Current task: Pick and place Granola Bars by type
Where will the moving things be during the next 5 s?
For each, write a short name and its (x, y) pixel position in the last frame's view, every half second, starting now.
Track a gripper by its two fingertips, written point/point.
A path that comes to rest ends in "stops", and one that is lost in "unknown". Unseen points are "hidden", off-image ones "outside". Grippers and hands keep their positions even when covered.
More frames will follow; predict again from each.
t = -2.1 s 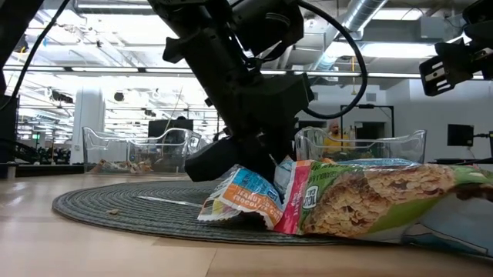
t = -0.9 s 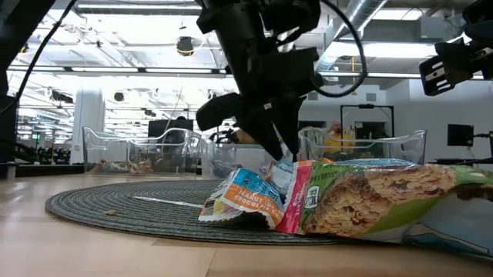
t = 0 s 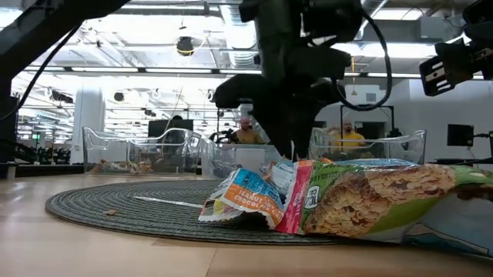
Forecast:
orange and blue granola bar: hidden hidden hidden hidden hidden (266, 158) (237, 140) (200, 128) (167, 107) (152, 92) (142, 92)
robot's left gripper: (300, 157)/(286, 159) (293, 171)/(281, 174) (295, 184)/(282, 187) (292, 185)/(285, 187) (286, 180)/(286, 180) (252, 170)/(252, 170) (228, 143)/(228, 143) (188, 139)/(188, 139) (163, 112)/(163, 112) (149, 86)/(149, 86) (140, 94)/(140, 94)

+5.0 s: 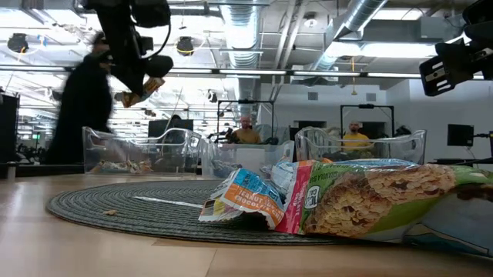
orange and blue granola bar: (142, 92) (139, 112) (136, 132) (133, 148) (132, 157) (132, 164) stops
robot's left gripper: (140, 94)/(140, 94) (139, 120)/(139, 120) (133, 137)/(133, 137) (127, 153)/(127, 153) (124, 152)/(129, 153) (132, 140)/(138, 142) (167, 105)/(171, 105) (174, 73)/(170, 67) (159, 45)/(151, 30) (195, 37)/(192, 20) (191, 36)/(191, 18)

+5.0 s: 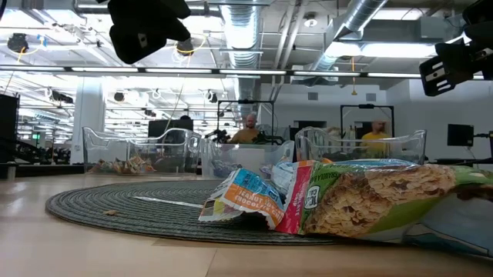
blue and orange peanut butter granola bar: (243, 198) (243, 198) (243, 198) (243, 198) (243, 198) (243, 198) (243, 198) (243, 198) (239, 198) (233, 195) (233, 187)
robot's left gripper: (191, 36)/(191, 18) (204, 45)/(209, 30) (215, 65)/(224, 52) (249, 83)/(263, 73) (271, 114)/(290, 106) (276, 120)/(292, 115) (267, 120)/(289, 113) (241, 159)/(284, 148) (220, 196)/(266, 191) (223, 196)/(264, 191) (234, 194)/(251, 192)

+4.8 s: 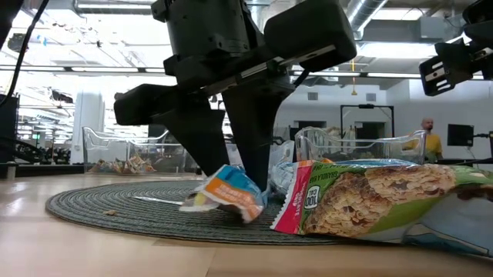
blue and orange peanut butter granola bar: (229, 193) (240, 178) (248, 158) (229, 101) (206, 68) (186, 52) (160, 78) (154, 90) (148, 110) (145, 136) (144, 146)
robot's left gripper: (229, 195)/(257, 192) (242, 192)/(245, 192) (254, 172)/(254, 172) (236, 112)/(236, 112) (208, 74)/(208, 74) (185, 56)/(185, 56) (161, 79)/(161, 79) (154, 83)/(154, 83) (153, 103)/(153, 103) (146, 127)/(146, 127) (145, 147)/(145, 147)

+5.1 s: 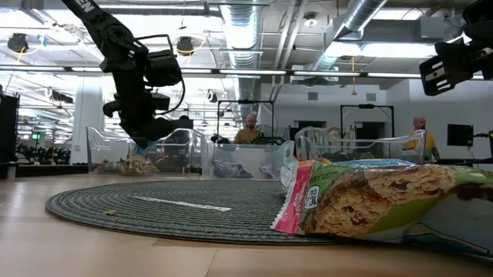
blue and orange peanut butter granola bar: (144, 148) (146, 149) (159, 163) (163, 166) stops
robot's left gripper: (143, 148)/(143, 148) (143, 147)/(146, 148) (146, 144)/(152, 147) (159, 119)/(166, 121) (197, 86)/(200, 85) (197, 88)/(190, 92) (219, 90)/(204, 103) (288, 87)/(269, 104) (314, 107)/(286, 133) (320, 149)/(287, 176) (319, 166)/(284, 193)

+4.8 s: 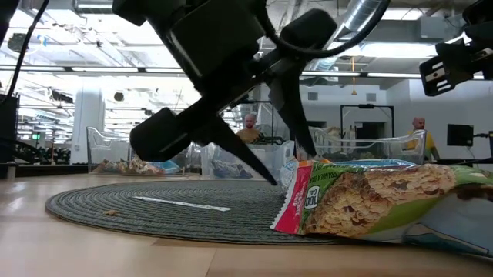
white-backed granola bar: (302, 177) (302, 177) (300, 165) (299, 153) (290, 137) (248, 106) (192, 85) (154, 85) (150, 107) (155, 131) (152, 142)
robot's left gripper: (317, 154)/(282, 181) (319, 172)/(283, 198) (309, 186)/(288, 201) (293, 188)/(291, 190) (294, 148)/(293, 150) (259, 113)/(259, 114) (203, 91)/(203, 91) (155, 78)/(155, 78) (151, 104)/(152, 105) (158, 129)/(159, 129) (154, 139)/(155, 139)

